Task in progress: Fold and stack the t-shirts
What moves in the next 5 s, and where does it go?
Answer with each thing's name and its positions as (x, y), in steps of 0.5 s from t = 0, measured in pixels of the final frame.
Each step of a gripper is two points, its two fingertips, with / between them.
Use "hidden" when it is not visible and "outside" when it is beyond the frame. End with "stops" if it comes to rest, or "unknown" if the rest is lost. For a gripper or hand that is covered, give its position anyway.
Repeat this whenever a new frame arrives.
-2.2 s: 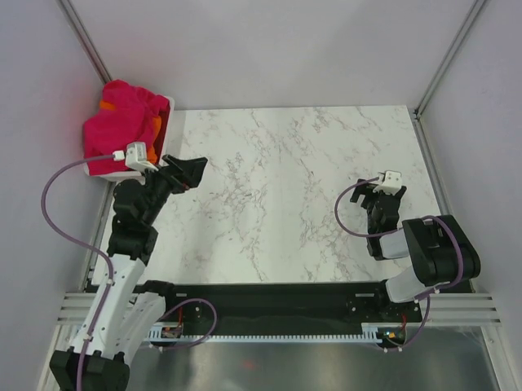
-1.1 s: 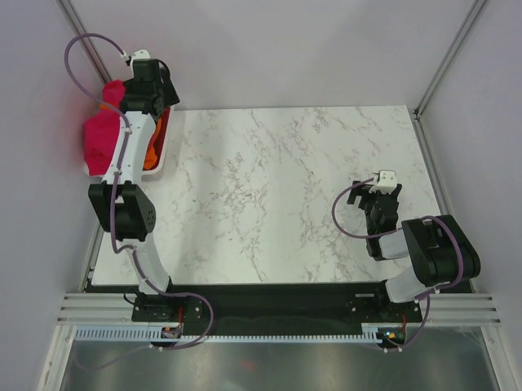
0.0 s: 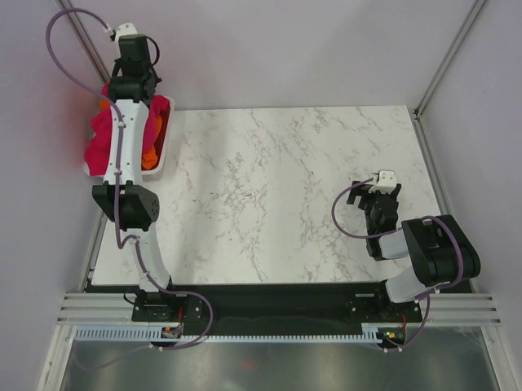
crimson t-shirt: (121, 125) (215, 183) (303, 240) (309, 233) (313, 224) (312, 225) (312, 225) (312, 224) (312, 223) (316, 221) (316, 220)
robot's left gripper: (145, 78)/(145, 78) (151, 25)/(165, 23) (192, 176)/(218, 171) (244, 214)/(266, 216) (261, 233)/(283, 240) (269, 244)/(290, 252) (260, 243)/(281, 249) (258, 247)/(277, 252) (262, 249)/(273, 253) (273, 239)/(287, 245) (300, 260)/(319, 277)
robot's right gripper: (353, 184)/(379, 185) (353, 184)/(379, 185) (353, 184)/(380, 185) (354, 184)/(380, 185) (364, 92)/(391, 104) (344, 156)/(368, 165) (308, 153)/(328, 157) (308, 159)/(314, 159) (314, 162)/(314, 162) (375, 146)/(375, 146) (380, 157)/(380, 157)

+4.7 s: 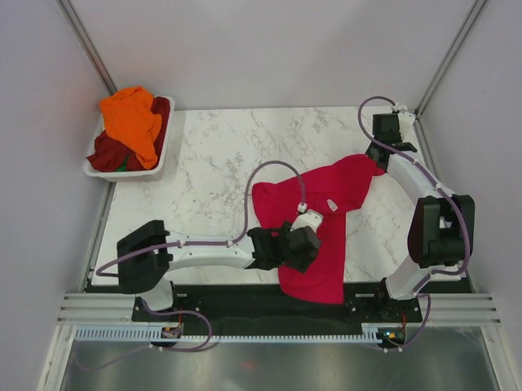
crimson t-shirt: (316, 220) (316, 220) (316, 220) (316, 220) (316, 218) (312, 196) (286, 179) (284, 187) (295, 204) (294, 192) (289, 169)
robot's left gripper: (290, 250)/(307, 260) (309, 263)/(328, 282) (333, 288)/(344, 313) (336, 294)/(342, 308) (339, 293)/(339, 294) (290, 226)/(290, 226) (211, 167)/(211, 167) (144, 151)/(144, 151) (168, 166)/(168, 166) (210, 126)/(210, 126) (188, 125)/(213, 124)
robot's right gripper: (379, 154)/(379, 154) (379, 157)/(379, 157) (381, 159)/(381, 159) (383, 161)/(383, 161) (380, 163)/(380, 163) (364, 153)/(364, 153) (401, 106)/(401, 106) (440, 101)/(440, 101) (511, 108)/(511, 108) (433, 60)/(433, 60) (363, 135)/(386, 143)

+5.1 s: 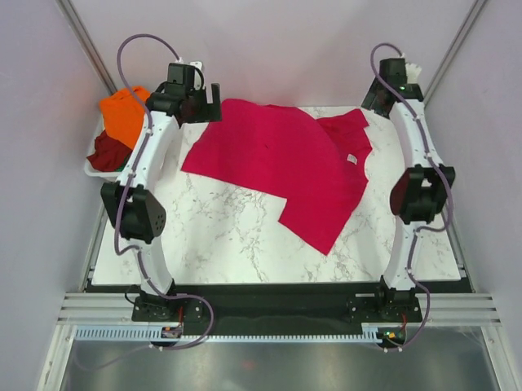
crimson t-shirt: (287, 163) (283, 161) (283, 161) (284, 167) (290, 171) (290, 171) (290, 171) (290, 171) (290, 171) (289, 176) (282, 190)
robot's left gripper: (194, 119)/(220, 117) (201, 150)/(225, 145) (207, 142)/(229, 136) (205, 172)/(227, 165) (209, 214)/(233, 207) (198, 206)/(223, 196) (192, 202)/(214, 189) (196, 187)/(215, 175) (206, 186)/(206, 186) (208, 202)/(208, 202) (206, 234)/(206, 234)
robot's right gripper: (373, 109)/(397, 120) (326, 173)/(349, 183) (304, 200)/(324, 208) (313, 208)/(332, 220) (337, 217)/(357, 232) (345, 219)/(367, 234) (347, 215)/(370, 228) (349, 210)/(372, 222) (348, 194)/(370, 208) (355, 191)/(376, 207) (361, 167)/(379, 186)

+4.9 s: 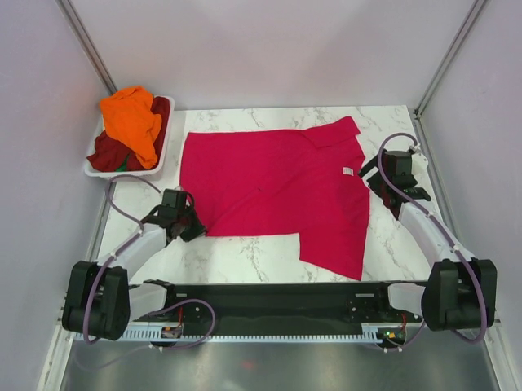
robot's left gripper: (206, 231)/(206, 231) (201, 244)/(212, 238) (203, 239)/(223, 227) (191, 214)/(215, 209) (190, 217)/(214, 211) (188, 217)/(213, 211) (187, 217)/(212, 211) (186, 216)/(211, 211) stops
robot's right gripper: (362, 171)/(381, 189) (353, 129)/(369, 145) (347, 128)/(357, 137) (347, 129)/(355, 137) (349, 129)/(352, 132) (342, 130)/(342, 130) (316, 93)/(316, 93) (329, 96)/(332, 101) (348, 97)/(358, 114) (316, 121)/(326, 132) (318, 131)/(326, 139)

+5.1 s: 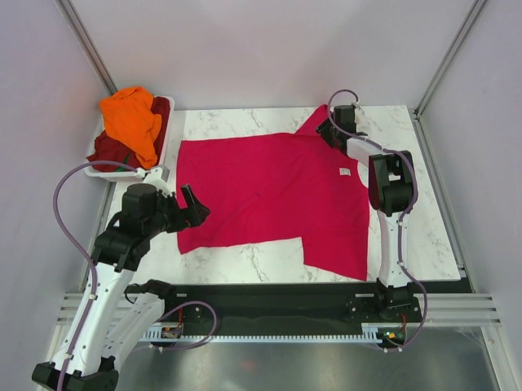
robot's left gripper: (182, 215)/(208, 210) (182, 215)/(207, 209) (181, 215)/(207, 209) (181, 215)/(206, 209) (179, 214)/(205, 208) (179, 214)/(204, 207) (192, 227)/(218, 219) (184, 245)/(203, 229) (180, 252)/(194, 237) (189, 244)/(189, 244) (184, 244)/(200, 228)
robot's right gripper: (317, 129)/(324, 137) (316, 129)/(322, 135) (316, 133)/(322, 139) (318, 131)/(318, 131) (293, 99)/(299, 108) (301, 80)/(310, 90) (321, 152)/(343, 164) (296, 220)/(321, 222) (296, 222)/(321, 223) (318, 211)/(343, 218) (352, 219)/(375, 235)

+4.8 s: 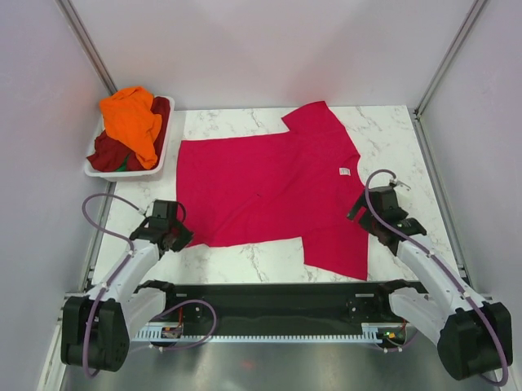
crimson t-shirt: (279, 191) (279, 191) (279, 191) (279, 191) (279, 191) (279, 191) (278, 190) (279, 188) (277, 185) (278, 172) (278, 170)
robot's left gripper: (190, 239)/(191, 238) (184, 252)/(199, 236) (184, 255)/(196, 243) (190, 245)/(190, 245) (191, 242)/(191, 242) (191, 240)/(191, 240) (194, 240)/(194, 240) (198, 238)/(198, 238) (200, 220)/(200, 220) (194, 201)/(194, 201) (190, 200)/(190, 200)
robot's right gripper: (351, 214)/(374, 228) (343, 223)/(366, 238) (337, 220)/(360, 232) (343, 224)/(367, 238) (339, 250)/(362, 264) (340, 266)/(356, 274) (346, 264)/(346, 264) (361, 247)/(361, 247) (349, 214)/(349, 214) (337, 163)/(337, 163) (339, 152)/(339, 152)

